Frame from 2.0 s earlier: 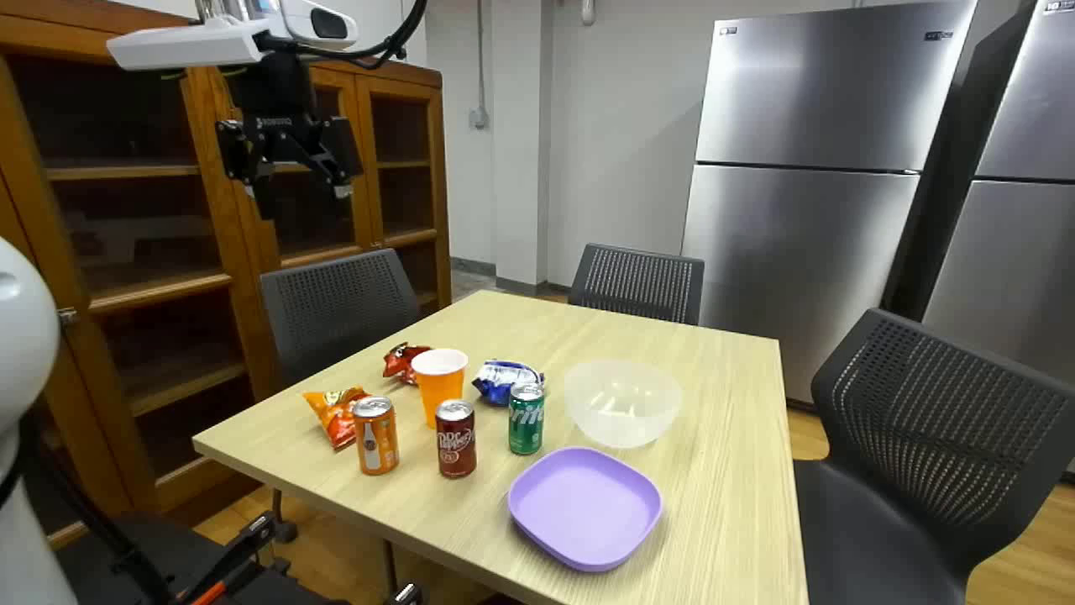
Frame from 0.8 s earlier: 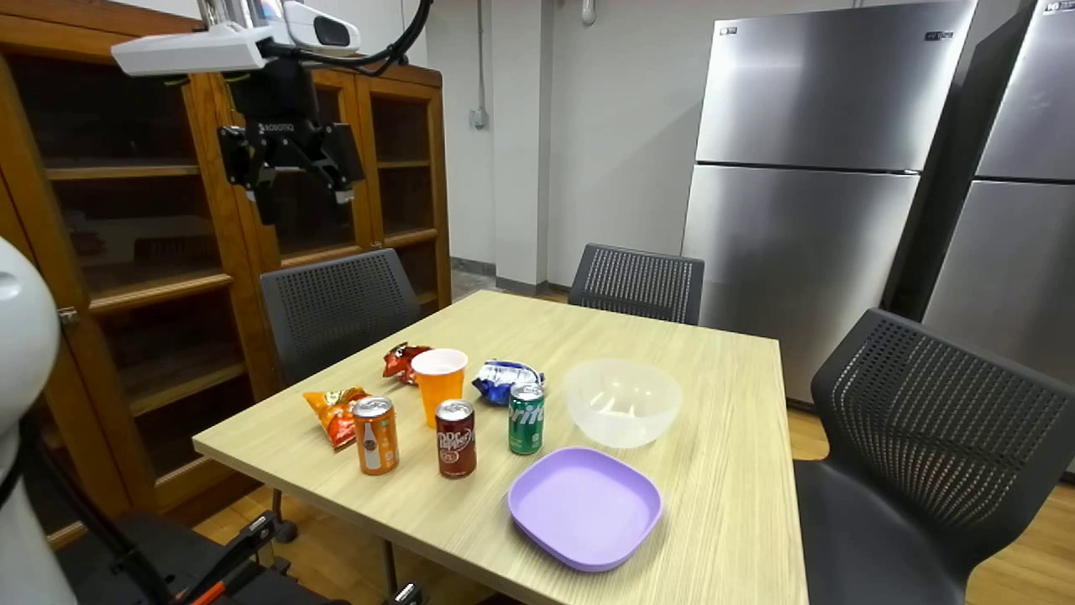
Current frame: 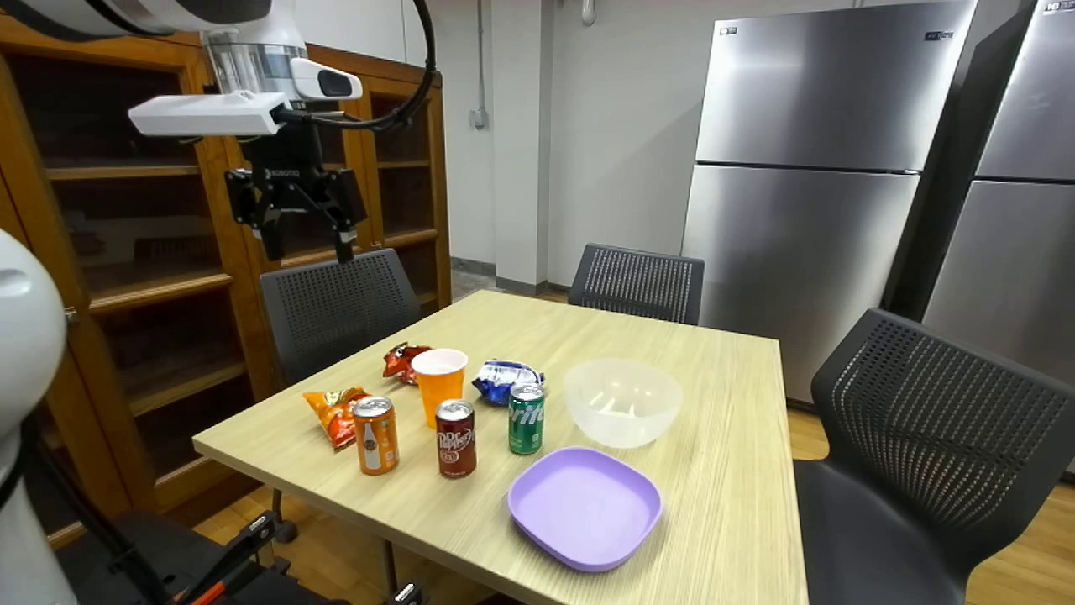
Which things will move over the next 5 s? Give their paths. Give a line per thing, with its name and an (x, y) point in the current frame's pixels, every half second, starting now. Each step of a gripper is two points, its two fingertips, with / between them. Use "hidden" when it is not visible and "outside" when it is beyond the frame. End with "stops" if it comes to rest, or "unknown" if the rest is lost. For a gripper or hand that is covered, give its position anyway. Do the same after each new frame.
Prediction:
gripper: (348, 259)/(282, 258) (343, 297)/(278, 293) (352, 316)/(288, 311) (360, 337)/(300, 331) (368, 367)/(309, 360) (378, 394)/(322, 386) (387, 409)/(332, 399) (397, 414)/(343, 405) (399, 420)/(346, 412) (391, 425)/(356, 420) (388, 411)/(353, 406)

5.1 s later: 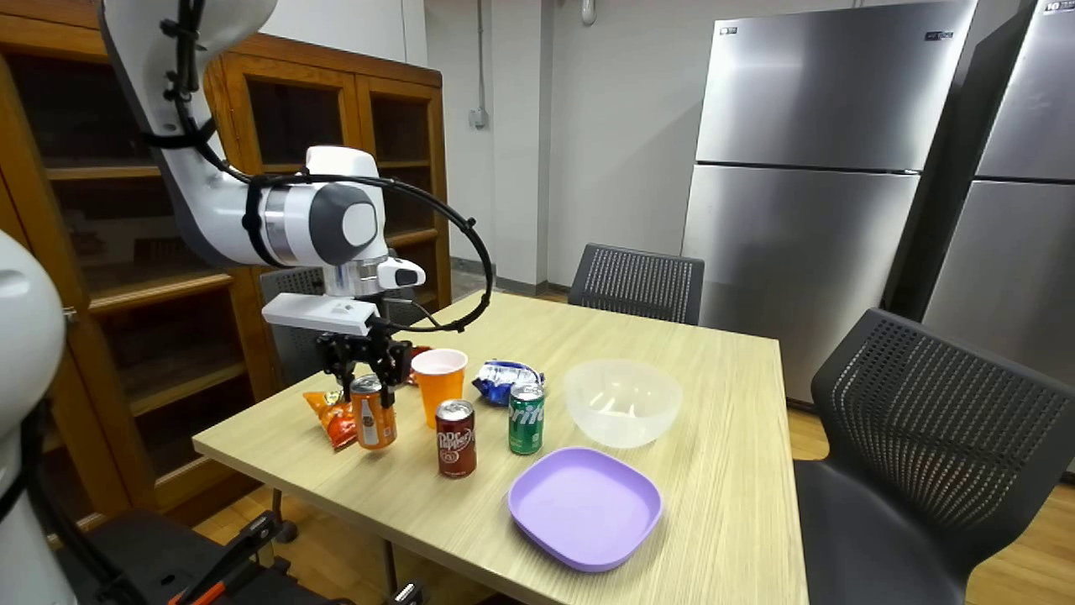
orange soda can: (373, 413) (376, 367) (395, 328) (447, 328) (506, 353) (547, 392) (584, 424) (601, 441) (610, 453) (619, 465) (618, 472)
gripper: (387, 402)/(352, 397) (391, 358)/(355, 354) (409, 318)/(373, 314) (461, 319)/(425, 312) (524, 348)/(486, 335) (565, 393)/(528, 373) (604, 424)/(565, 403) (631, 447)/(592, 426) (640, 457)/(603, 437) (637, 465)/(602, 445) (635, 471)/(601, 451)

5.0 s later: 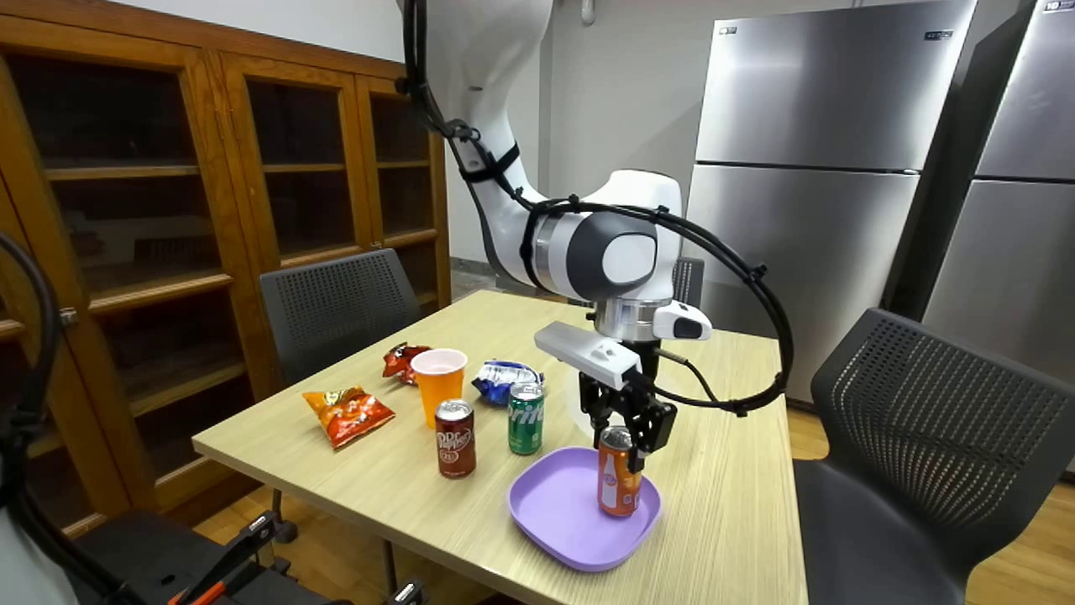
gripper: (635, 471)/(601, 451) (641, 472)/(597, 445) (653, 441)/(601, 412) (626, 410)/(575, 383) (572, 379)/(528, 354) (535, 367)/(494, 345) (533, 372)/(494, 351) (538, 388)/(501, 367) (542, 404)/(506, 383) (545, 412)/(511, 392) (541, 414)/(517, 400)

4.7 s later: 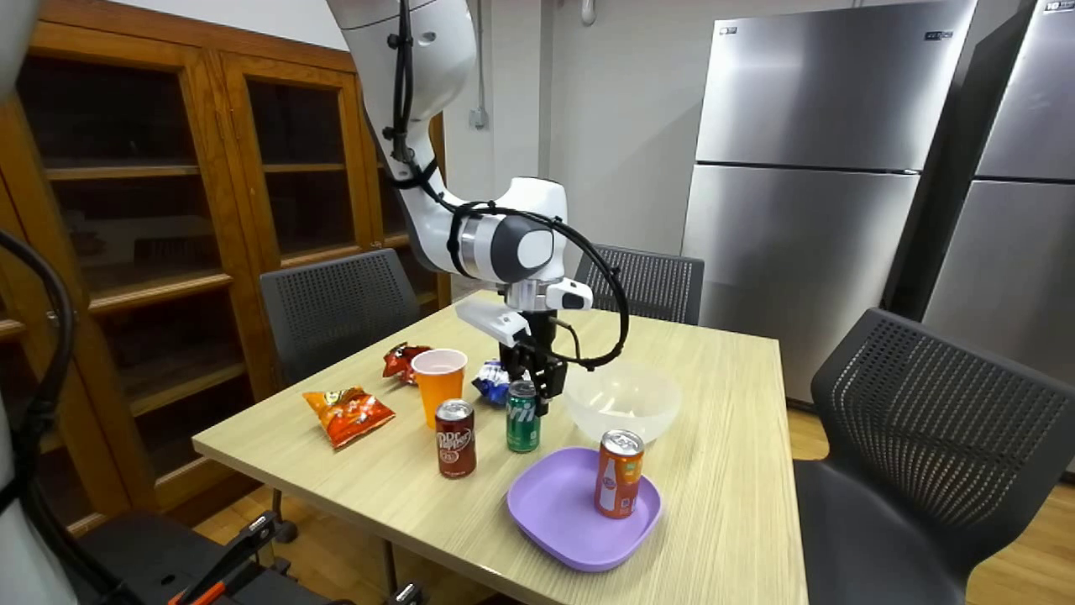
green Sprite can: (522, 417) (521, 410) (520, 408) (517, 410) (515, 413) (527, 432) (547, 455) (556, 466) (566, 474) (577, 480) (579, 488)
gripper: (541, 414)/(517, 399) (540, 413)/(516, 399) (538, 398)/(515, 384) (531, 394)/(507, 379) (533, 407)/(509, 389) (545, 436)/(522, 413) (569, 463)/(547, 434) (580, 475)/(558, 444) (587, 482)/(564, 451) (598, 487)/(575, 457) (602, 496)/(578, 467)

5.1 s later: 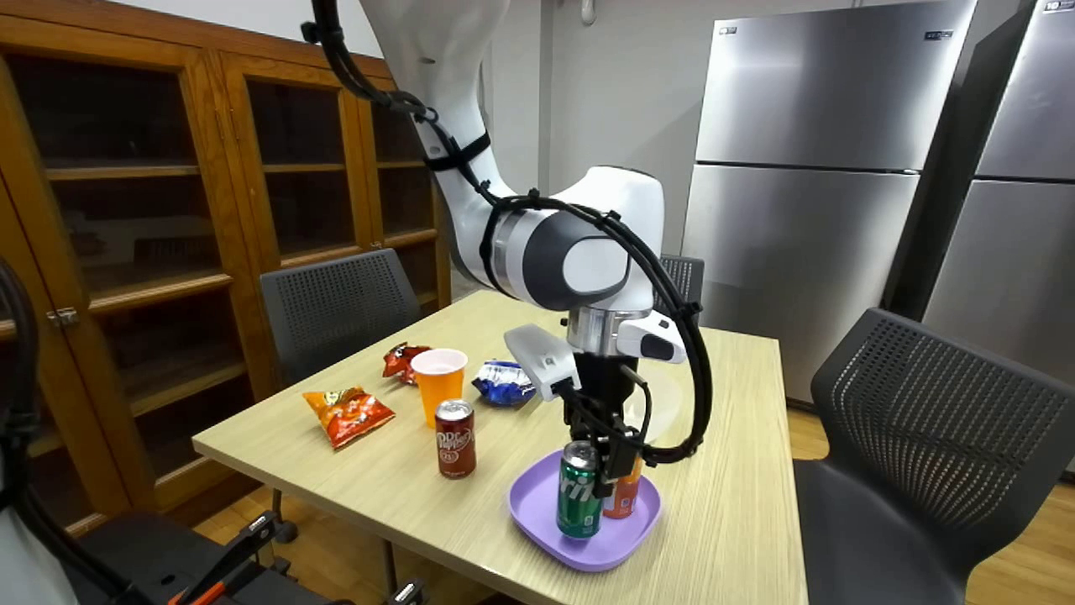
gripper: (602, 496)/(578, 467) (601, 502)/(578, 473) (605, 504)/(577, 470) (614, 494)/(579, 453) (608, 463)/(573, 423) (563, 422)/(528, 387) (496, 390)/(459, 363) (459, 384)/(419, 361) (456, 399)/(414, 377) (460, 412)/(418, 391) (469, 421)/(427, 401)

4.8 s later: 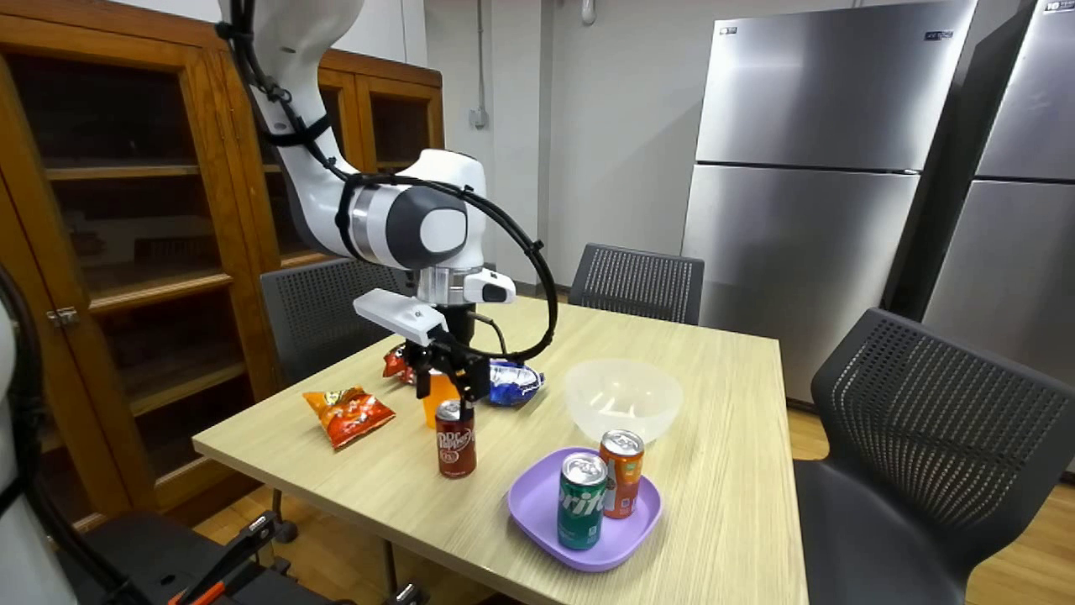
maroon Dr Pepper can: (455, 439) (454, 438) (455, 436) (466, 426) (480, 418) (511, 416) (536, 422) (548, 425) (558, 429) (562, 435) (563, 444)
gripper: (465, 419)/(423, 398) (474, 426)/(431, 405) (469, 429)/(441, 415) (473, 422)/(445, 409) (495, 410)/(467, 396) (529, 410)/(501, 393) (552, 419)/(524, 400) (564, 423)/(536, 402) (573, 424)/(545, 404) (578, 432)/(551, 412) (579, 442)/(552, 422)

